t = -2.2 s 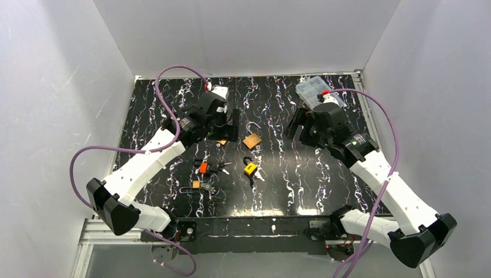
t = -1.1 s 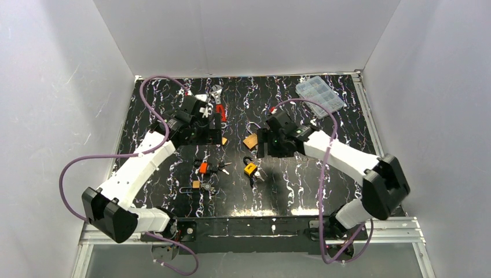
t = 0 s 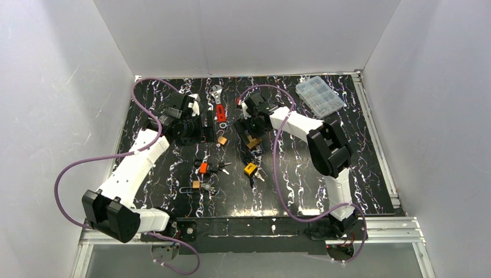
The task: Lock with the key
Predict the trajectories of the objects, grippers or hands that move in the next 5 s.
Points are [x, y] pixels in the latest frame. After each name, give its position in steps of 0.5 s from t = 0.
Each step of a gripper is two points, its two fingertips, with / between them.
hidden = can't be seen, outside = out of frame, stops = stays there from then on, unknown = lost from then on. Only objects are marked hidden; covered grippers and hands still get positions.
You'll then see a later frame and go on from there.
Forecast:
large brass padlock: [253, 140] [253, 141] [251, 141] [248, 143] [250, 147] [251, 144] [249, 133] [247, 122] [249, 105] [252, 92] [252, 92]
robot's left gripper: [195, 143]/[217, 140] [195, 142]/[217, 139] [203, 129]/[224, 126] [216, 110]/[231, 120] [233, 125]/[234, 136] [235, 131]/[234, 141] [239, 139]/[239, 140] [242, 128]/[242, 128] [242, 103]/[242, 103] [244, 87]/[244, 87] [244, 82]/[244, 82]
robot's right gripper: [243, 144]/[259, 135] [247, 145]/[259, 138] [245, 147]/[257, 142] [246, 148]/[255, 144] [257, 158]/[259, 152] [258, 155]/[257, 148] [255, 153]/[255, 146] [250, 142]/[254, 132] [258, 117]/[260, 103] [254, 107]/[256, 95] [251, 99]/[252, 92]

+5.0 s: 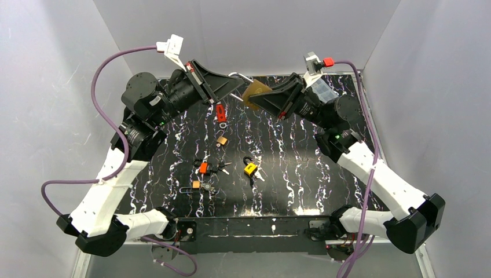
large brass padlock: [252, 92] [254, 116] [255, 134] [255, 142] [255, 143] [255, 144] [251, 140] [246, 136] [242, 134] [242, 132] [242, 129]
robot's left gripper: [243, 81]/[243, 81] [222, 111]/[228, 116] [224, 128]/[231, 136] [230, 135]/[233, 140] [235, 138]/[235, 139] [235, 138]/[235, 139] [234, 134]/[234, 134] [231, 129]/[232, 129] [231, 129]/[231, 130] [233, 126]/[234, 126] [234, 123]/[235, 123]
robot's right gripper: [250, 96]/[250, 94] [255, 120]/[255, 118] [257, 140]/[256, 137] [257, 146]/[256, 143] [257, 149]/[257, 146] [256, 149]/[255, 147] [249, 144]/[249, 142] [244, 140]/[245, 138] [240, 139]/[242, 137] [240, 136]/[243, 135] [240, 134]/[242, 133]

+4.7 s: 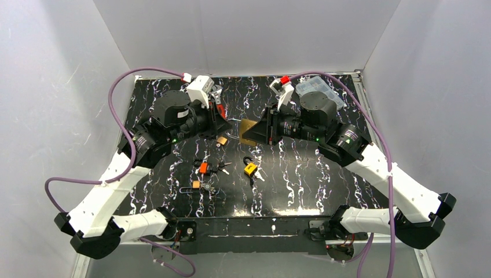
large brass padlock: [242, 131] [242, 128] [240, 128] [240, 130] [246, 136] [259, 130] [262, 117] [260, 112] [259, 102] [261, 99] [256, 91]
robot's left gripper: [233, 126]/[234, 126] [234, 123]/[235, 123] [232, 124]/[232, 124] [230, 126]/[231, 127] [233, 134]/[235, 135] [246, 125]/[248, 126] [249, 110]/[250, 110] [251, 100]/[252, 100] [252, 89]/[253, 89] [253, 87]/[254, 87] [246, 77]/[246, 77]
robot's right gripper: [240, 136]/[243, 134] [239, 134]/[242, 132] [236, 133]/[239, 132] [235, 134]/[237, 133] [245, 141]/[246, 139] [260, 132]/[260, 130] [263, 117]/[262, 116] [267, 110]/[265, 108] [269, 112]/[267, 110] [268, 112]/[267, 111] [271, 119]/[271, 118]

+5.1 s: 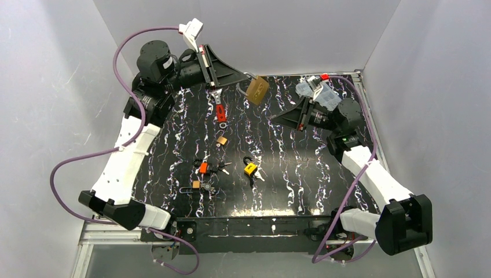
large brass padlock: [254, 88] [255, 101] [272, 122] [277, 131] [277, 132] hidden [277, 132] [277, 132] [277, 132] hidden hidden
yellow padlock with keys: [250, 167] [250, 167] [250, 167] [250, 167] [250, 167] [250, 167] [250, 167] [250, 167] [251, 162] [253, 152] [256, 154]
robot's left gripper: [246, 77]/[246, 77] [254, 90]/[254, 90] [275, 120]/[276, 120] [268, 117]/[280, 116] [240, 110]/[260, 109] [206, 133]/[226, 131] [197, 137]/[218, 135] [198, 137]/[218, 135] [210, 131]/[226, 133] [230, 124]/[233, 135] [244, 141]/[242, 151]
robot's right gripper: [271, 119]/[271, 118] [278, 115]/[281, 117] [286, 130]/[290, 132] [282, 126]/[291, 131] [263, 132]/[278, 136] [246, 165]/[260, 158] [244, 174]/[257, 164] [246, 174]/[254, 167] [246, 160]/[253, 153] [259, 159]/[257, 152] [263, 159]/[258, 152]

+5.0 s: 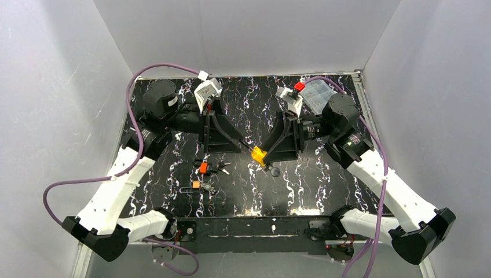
yellow padlock with keys: [256, 154] [258, 154] [261, 133] [267, 104] [268, 105] [266, 112] [263, 125] [263, 127] stops
robot's left gripper: [243, 139]/[240, 150] [245, 144]/[244, 147] [247, 143]/[247, 143] [254, 121]/[254, 121] [254, 101]/[254, 101] [255, 101]/[255, 101] [247, 109]/[250, 114] [244, 122]/[246, 125] [247, 125]/[247, 125] stops
robot's right gripper: [263, 159]/[258, 152] [265, 159]/[259, 152] [262, 155]/[260, 147] [260, 135]/[261, 122] [262, 114]/[261, 104] [267, 108]/[267, 102] [264, 118]/[264, 113] [264, 128]/[263, 123] [263, 130]/[262, 126] [261, 128]/[259, 124] [257, 127]/[256, 123]

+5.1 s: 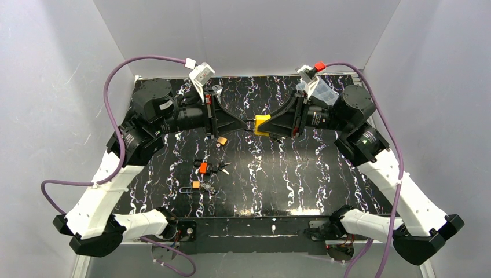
yellow padlock with keys: [259, 125] [259, 124] [256, 122] [255, 118] [261, 106] [265, 93] [267, 83] [262, 90] [253, 107] [247, 121] [244, 129]
robot's left gripper: [249, 125]/[249, 125] [251, 121]/[252, 122] [247, 124]/[247, 124] [248, 119]/[248, 119] [257, 108]/[257, 108] [262, 96]/[262, 96] [264, 86]/[264, 86] [265, 76]/[265, 76] [254, 100]/[254, 100] [238, 110]/[238, 110] [235, 126]/[236, 126]
robot's right gripper: [256, 128]/[256, 124] [253, 127]/[254, 123] [246, 113]/[248, 111] [247, 111]/[251, 108] [251, 97]/[256, 93] [254, 83]/[258, 79] [254, 72]/[259, 69] [256, 59]/[260, 57] [247, 83]/[251, 82] [243, 121]/[248, 119] [262, 130]/[264, 126]

